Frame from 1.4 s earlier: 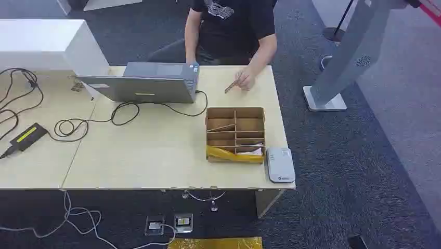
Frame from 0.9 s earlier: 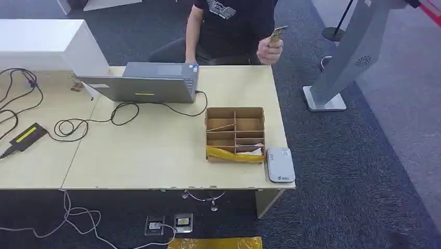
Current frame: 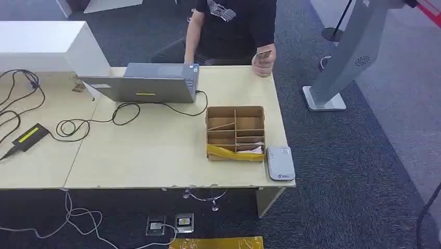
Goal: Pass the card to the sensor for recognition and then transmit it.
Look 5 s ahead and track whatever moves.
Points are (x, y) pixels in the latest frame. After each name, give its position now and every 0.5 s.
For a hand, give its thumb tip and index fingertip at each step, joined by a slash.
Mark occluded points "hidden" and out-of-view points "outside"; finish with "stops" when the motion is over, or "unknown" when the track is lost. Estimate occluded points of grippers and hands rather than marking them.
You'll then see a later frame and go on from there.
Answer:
small gold card: (263, 58) (279, 73) (295, 89) (307, 102) (308, 104) (308, 105) (308, 111) (306, 133) (305, 154) (305, 160) (309, 166)
robot hand: outside outside outside (305, 101)/(304, 73) (306, 102)/(305, 83) (307, 104)/(306, 93) (308, 110)/(307, 105) (307, 132)/(305, 127) (305, 155)/(303, 149) (305, 162)/(302, 156) (308, 169)/(305, 164)
human hand on the left: (194, 70)/(189, 74) (194, 70)/(190, 74) (195, 70)/(190, 74) (194, 69)/(189, 74) (187, 64)/(182, 70) (180, 59)/(175, 66) (175, 55)/(170, 64) (175, 57)/(171, 66) (176, 58)/(172, 67) (194, 29)/(194, 31) (209, 8)/(212, 3)
human hand on the right: (256, 57)/(261, 61) (273, 71)/(279, 73) (290, 84)/(297, 86) (297, 93)/(304, 95) (266, 84)/(272, 88) (235, 75)/(240, 81) (210, 68)/(214, 75) stops

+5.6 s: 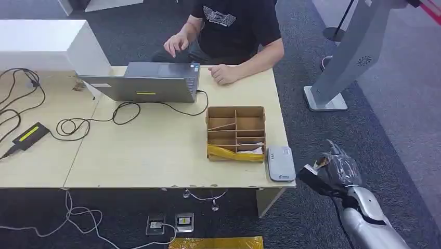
small gold card: (322, 162) (307, 155) (289, 164) (284, 167) (282, 164) (282, 163) (283, 159) (283, 149) (283, 131) (282, 115) (260, 95)
robot hand: (322, 164)/(320, 159) (308, 158)/(305, 152) (289, 166)/(285, 162) (284, 170)/(280, 166) (282, 167)/(278, 163) (281, 167)/(277, 162) (282, 162)/(278, 158) (282, 153)/(277, 149) (283, 135)/(278, 131) (283, 118)/(277, 113) (260, 99)/(254, 95)
human hand on the left: (183, 48)/(174, 56) (183, 58)/(170, 67) (183, 58)/(172, 66) (183, 59)/(170, 67) (182, 59)/(170, 67) (182, 58)/(169, 66) (183, 55)/(171, 62) (187, 47)/(178, 55) (205, 17)/(203, 21) (193, 61)/(187, 66) (181, 65)/(174, 69)
human hand on the right: (209, 69)/(212, 76) (209, 69)/(213, 76) (209, 69)/(213, 76) (209, 69)/(213, 76) (209, 69)/(213, 76) (209, 69)/(213, 76) (209, 69)/(213, 76) (209, 69)/(213, 76) (209, 69)/(213, 76) (209, 69)/(213, 76) (223, 64)/(225, 73)

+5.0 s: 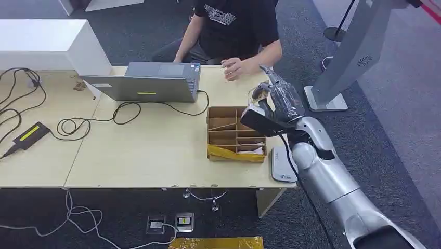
small gold card: (260, 95) (259, 95) (248, 90) (229, 81) (219, 82) stops
robot hand: (260, 99)/(254, 95) (260, 99)/(255, 94) (264, 104)/(260, 89) (270, 112)/(268, 80) (291, 122)/(289, 87) (298, 140)/(294, 104) (288, 147)/(285, 112) (275, 151)/(273, 117) (266, 156)/(262, 122) (259, 153)/(259, 116) (254, 154)/(255, 115)
human hand on the right: (223, 64)/(225, 73) (237, 78)/(244, 89) (238, 81)/(244, 90) (230, 77)/(233, 83) (220, 79)/(222, 84) stops

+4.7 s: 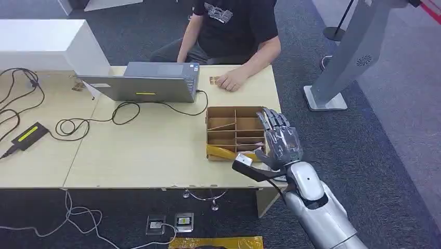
robot hand: (256, 152)/(258, 113) (253, 155)/(253, 117) (249, 158)/(249, 121) (246, 161)/(245, 124) (244, 164)/(242, 127) (243, 165)/(241, 129) (243, 160)/(241, 135) (244, 154)/(241, 143) (245, 154)/(242, 147) (245, 154)/(243, 148) (246, 145)/(244, 138)

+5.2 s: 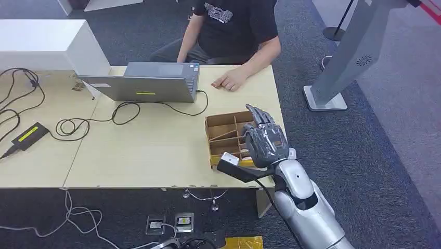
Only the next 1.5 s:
robot hand: (246, 140)/(244, 133) (247, 134)/(244, 127) (249, 122)/(245, 117) (251, 107)/(247, 102)
human hand on the right: (216, 83)/(219, 87) (216, 83)/(219, 87) (223, 81)/(228, 88) (235, 78)/(244, 89)

